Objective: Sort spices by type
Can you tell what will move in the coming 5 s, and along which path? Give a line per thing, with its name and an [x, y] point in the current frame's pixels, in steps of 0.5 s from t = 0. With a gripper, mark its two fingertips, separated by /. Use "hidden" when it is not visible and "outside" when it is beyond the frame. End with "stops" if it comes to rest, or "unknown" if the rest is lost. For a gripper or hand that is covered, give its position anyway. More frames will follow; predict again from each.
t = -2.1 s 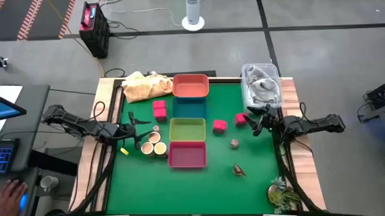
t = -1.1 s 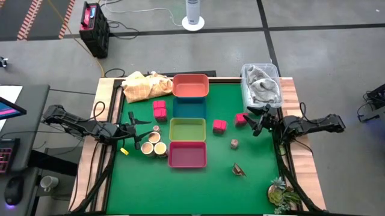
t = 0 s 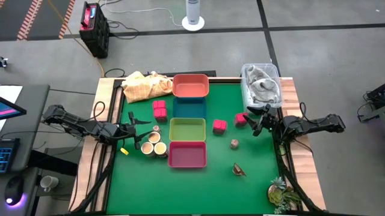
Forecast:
pink-lidded spice box: [220, 127] [220, 127] [220, 127] [220, 127] [220, 127] [220, 127] [220, 127] [220, 127] [220, 127] [219, 126] [212, 121]
robot's left gripper: [152, 124]/[154, 131] [152, 124]/[154, 131] [152, 124]/[154, 131] [153, 126]/[154, 132] [153, 126]/[154, 132] [148, 115]/[150, 121] [146, 98]/[151, 106] [147, 95]/[153, 104] [147, 96]/[153, 104] [149, 98]/[154, 108] [147, 99]/[152, 108]
robot's right gripper: [243, 115]/[247, 107] [243, 115]/[247, 107] [243, 115]/[247, 107] [246, 111]/[249, 104] [242, 122]/[244, 113] [230, 123]/[234, 112] [217, 126]/[220, 112] [216, 133]/[218, 119] [222, 133]/[224, 120] [224, 129]/[225, 122] [217, 121]/[218, 113]

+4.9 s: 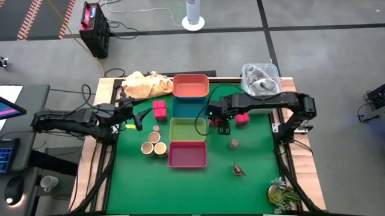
pink-lidded spice box: [215, 121] [199, 119] [181, 130] [181, 130] [180, 130] [180, 131] [180, 131] [181, 125] [186, 113] [189, 108] [190, 107]
robot's left gripper: [148, 99]/[152, 108] [147, 99]/[152, 108] [147, 100]/[152, 108] [150, 101]/[155, 109] [150, 101]/[155, 109] [150, 101]/[155, 110] [150, 102]/[155, 110] [151, 102]/[156, 110] [162, 104]/[167, 112] [178, 103]/[183, 110] [188, 99]/[197, 110]
robot's right gripper: [219, 123]/[220, 115] [205, 121]/[205, 112] [198, 123]/[197, 117] [187, 134]/[185, 123] [182, 138]/[179, 123] [184, 137]/[183, 123] [184, 135]/[184, 124] [185, 131]/[184, 119] [188, 118]/[192, 106] [192, 114]/[199, 104] [192, 114]/[199, 103]

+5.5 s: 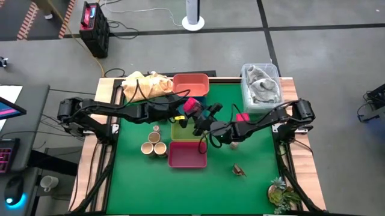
pink-lidded spice box: [192, 107] [188, 111] [184, 115] [179, 123] [179, 123] [179, 124] [180, 123] [181, 120] [184, 120] [186, 122] [190, 124]
robot's left gripper: [190, 100]/[196, 111] [192, 104]/[196, 111] [188, 107]/[191, 114] [180, 120]/[179, 128] [180, 120]/[179, 129] [180, 121]/[179, 130] [183, 120]/[182, 129] [181, 113]/[182, 124] [175, 112]/[177, 124] [173, 109]/[176, 121] [176, 111]/[179, 123]
robot's right gripper: [192, 113]/[201, 102] [193, 113]/[201, 103] [190, 120]/[197, 106] [185, 130]/[188, 113] [181, 129]/[182, 114] [181, 129]/[182, 116] [181, 128]/[182, 116] [181, 125]/[182, 116] [185, 124]/[186, 116] [189, 126]/[191, 118] [193, 127]/[194, 119]

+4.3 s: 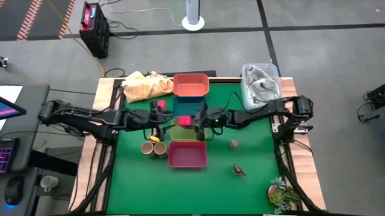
pink-lidded spice box: [185, 122] [188, 123] [192, 125] [190, 122] [183, 123] [182, 123] [185, 124] stops
robot's right gripper: [186, 126]/[187, 118] [191, 127]/[193, 119] [195, 126]/[197, 119] [191, 126]/[192, 118] [183, 126]/[185, 118] [182, 127]/[184, 119] [184, 130]/[186, 120] [190, 126]/[193, 114] [229, 129]/[230, 116] [241, 127]/[238, 113] [245, 124]/[242, 112]

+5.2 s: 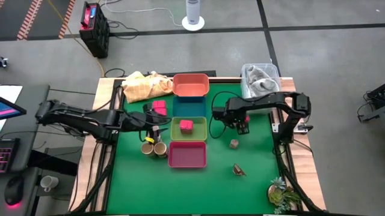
pink-lidded spice box: [242, 119] hidden [200, 122] hidden hidden hidden hidden hidden [198, 126] stops
robot's right gripper: [244, 123]/[242, 114] [233, 121]/[231, 111] [210, 123]/[208, 113] [203, 129]/[200, 120] [197, 124]/[194, 115] [200, 131]/[198, 122] [203, 130]/[201, 122] [202, 130]/[199, 118] [207, 129]/[206, 116] [205, 125]/[204, 112] [200, 129]/[200, 116]

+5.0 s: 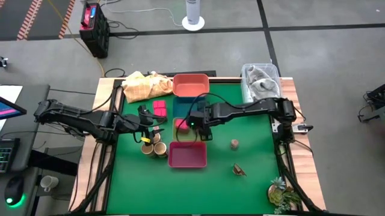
robot's left gripper: [162, 117]/[165, 129] [163, 117]/[165, 128] [159, 114]/[161, 126] [152, 111]/[156, 122] [155, 114]/[158, 125] [154, 118]/[157, 130] [150, 105]/[157, 115] [154, 100]/[159, 109] [161, 109]/[162, 119] stops
robot's right gripper: [200, 129]/[200, 116] [199, 130]/[196, 119] [197, 129]/[194, 118] [200, 132]/[198, 121] [198, 131]/[196, 120] [192, 139]/[190, 127] [199, 129]/[200, 117] [196, 118]/[197, 106] [197, 114]/[198, 101] stops

